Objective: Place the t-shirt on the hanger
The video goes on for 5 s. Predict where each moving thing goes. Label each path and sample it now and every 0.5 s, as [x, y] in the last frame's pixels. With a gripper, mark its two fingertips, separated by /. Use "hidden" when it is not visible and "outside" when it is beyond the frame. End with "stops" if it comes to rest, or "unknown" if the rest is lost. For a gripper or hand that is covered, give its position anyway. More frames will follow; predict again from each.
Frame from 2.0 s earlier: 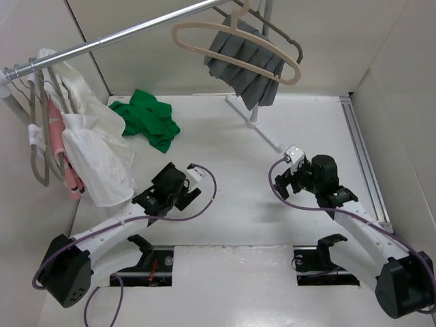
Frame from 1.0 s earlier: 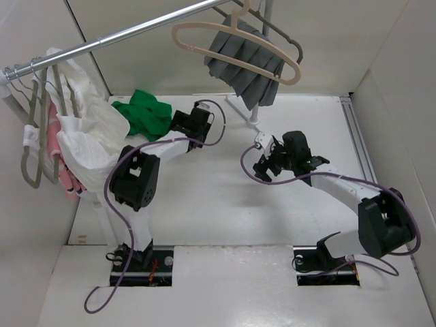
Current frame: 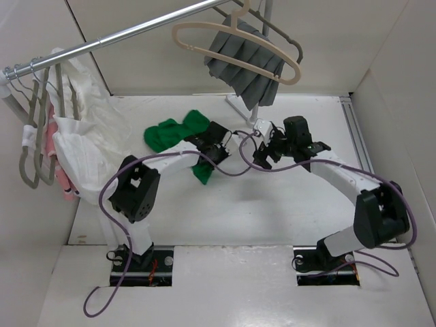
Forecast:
green t-shirt: [185, 141] [218, 160] [220, 163] [226, 174] [238, 197] [240, 202] [240, 199] [245, 193] [241, 167] [240, 185] [238, 185]
robot's left gripper: [215, 161]/[216, 162] [210, 177]/[213, 186] [172, 149]/[188, 157] [165, 149]/[183, 153] [194, 157]/[205, 168] [193, 169]/[202, 181] [192, 166]/[204, 179] [199, 176]/[200, 177] [192, 127]/[193, 128] [181, 186]/[184, 189] [188, 172]/[195, 180]
robot's right gripper: [254, 162]/[263, 142] [262, 160]/[275, 138] [221, 160]/[227, 140] [215, 162]/[215, 162] [243, 186]/[247, 161] [231, 185]/[235, 163] [235, 173]/[235, 173] [266, 154]/[266, 154] [282, 146]/[282, 146] [280, 186]/[299, 173] [254, 173]/[268, 155]

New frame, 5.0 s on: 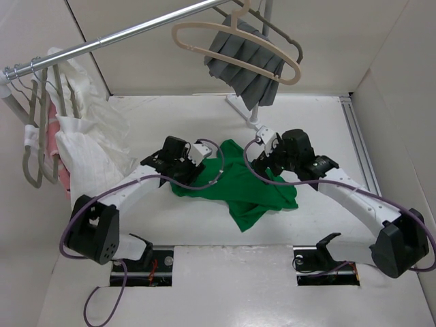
beige plastic hanger: [236, 46] [236, 46] [236, 46] [235, 46] [229, 43] [224, 39] [208, 44] [250, 122] [265, 175] [261, 180] [250, 182]
robot's left gripper: [188, 172]/[195, 180] [191, 177]/[192, 178] [194, 173]/[194, 173] [194, 171]/[194, 172] [194, 169]/[195, 170] [194, 169]/[195, 170] [194, 169]/[195, 170] [193, 172]/[194, 173] [197, 159]/[198, 159] [197, 161]/[198, 162] [199, 162]/[200, 163]
robot's right gripper: [254, 173]/[268, 155] [256, 164]/[271, 146] [247, 146]/[260, 120] [263, 40]/[282, 9] [254, 60]/[259, 49] [254, 55]/[255, 53] [247, 55]/[249, 53] [279, 140]/[281, 138] [291, 186]/[292, 184] [286, 190]/[287, 188] [275, 189]/[276, 188]

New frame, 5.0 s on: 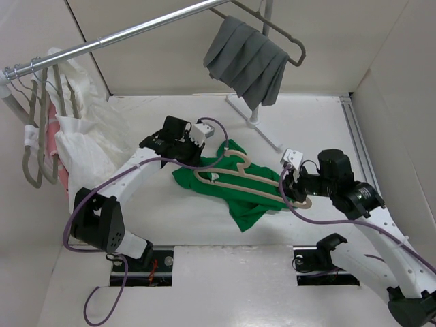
green t-shirt: [238, 184] [238, 184] [238, 184] [238, 183] [234, 183] [232, 183] [232, 183] [230, 184] [228, 185] stops
beige plastic hanger: [250, 182] [254, 175] [249, 174] [238, 171] [231, 173] [229, 173] [228, 174] [223, 171] [225, 180] [222, 185] [221, 184]
robot's left gripper: [199, 162]/[200, 163] [198, 163]/[199, 164] [199, 161]/[200, 162] [214, 157]/[215, 158] [208, 156]/[210, 168] [196, 157]/[198, 176] [198, 161]/[197, 177] [200, 174]/[200, 175] [200, 178]/[200, 180] [197, 176]/[196, 178] [195, 177]/[194, 179]
robot's right gripper: [275, 189]/[276, 187] [280, 180]/[281, 179] [274, 180]/[275, 178] [261, 177]/[262, 175] [255, 179]/[256, 177] [255, 180]/[255, 179] [254, 182]/[254, 180] [249, 175]/[250, 173] [247, 185]/[252, 161] [234, 143]/[245, 126] [218, 170]/[226, 158]

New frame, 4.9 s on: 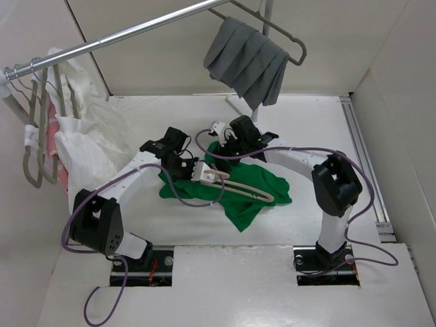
green t-shirt: [226, 185] [226, 185] [227, 184] [227, 183] [228, 183] [232, 183] [234, 183] [233, 183] [233, 183] [232, 183] [244, 181]
beige plastic hanger: [221, 184] [221, 183] [218, 166] [219, 155] [220, 155] [222, 158] [225, 161] [232, 164] [233, 162] [233, 159] [246, 168]
robot's left gripper: [194, 178]/[194, 180] [194, 178]/[194, 179] [192, 171]/[192, 173] [194, 162]/[194, 163] [194, 161]/[194, 163] [195, 155]/[196, 157] [191, 163]/[191, 165] [199, 165]/[199, 167] [201, 163]/[201, 164] [199, 158]/[200, 165] [181, 138]/[192, 162]
robot's right gripper: [217, 169]/[225, 155] [225, 170]/[225, 169] [260, 168]/[260, 168] [275, 164]/[275, 164] [282, 160]/[282, 160] [286, 158]/[286, 158] [275, 157]/[275, 157] [260, 150]/[266, 126] [244, 167]/[245, 144] [244, 165]/[245, 155] [251, 143]/[254, 133]

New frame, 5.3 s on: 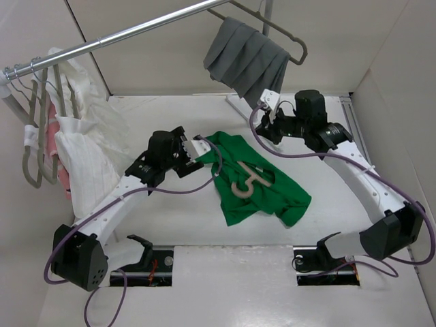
green t-shirt: [253, 181] [253, 181] [253, 181] [252, 180] [246, 175] [236, 162] [234, 165] [234, 168] [236, 170] [236, 166] [227, 124]
beige plastic hanger: [255, 176] [255, 178] [255, 179] [254, 178] [246, 169] [234, 160] [231, 162] [230, 160] [230, 157] [230, 144] [233, 89]
robot's left gripper: [179, 139]/[191, 162] [188, 152]/[196, 175] [195, 167]/[197, 179] [195, 166]/[197, 179] [207, 159]/[205, 182] [226, 163]/[219, 181] [221, 168]/[220, 170] [221, 160]/[220, 161] [218, 157]/[217, 159] [213, 129]/[219, 155] [167, 110]/[193, 126]
robot's right gripper: [254, 131]/[254, 131] [255, 176]/[257, 170] [253, 184]/[256, 178] [256, 186]/[257, 184] [243, 167]/[245, 165] [228, 165]/[229, 163] [229, 170]/[234, 156] [245, 174]/[249, 154] [246, 169]/[247, 167] [248, 159]/[249, 157] [255, 124]/[255, 123]

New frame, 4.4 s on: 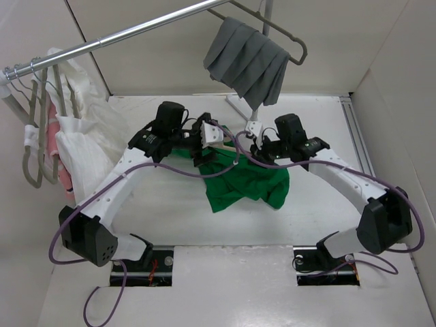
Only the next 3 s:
green t-shirt: [236, 170] [228, 128] [221, 93] [223, 80] [226, 72] [228, 81] [234, 89]
beige plastic hanger: [230, 150] [233, 95] [234, 48] [233, 30] [235, 25] [234, 36] [236, 44]
robot's left gripper: [216, 134]/[219, 158] [168, 109]/[194, 125] [174, 131]/[197, 147] [175, 137]/[198, 153] [175, 137]/[197, 154] [178, 147]/[198, 163] [173, 170]/[192, 186]
robot's right gripper: [248, 162]/[248, 161] [253, 131]/[254, 130] [263, 67]/[264, 65] [250, 51]/[252, 50] [247, 54]/[249, 53] [241, 81]/[263, 63] [288, 142]/[315, 128]

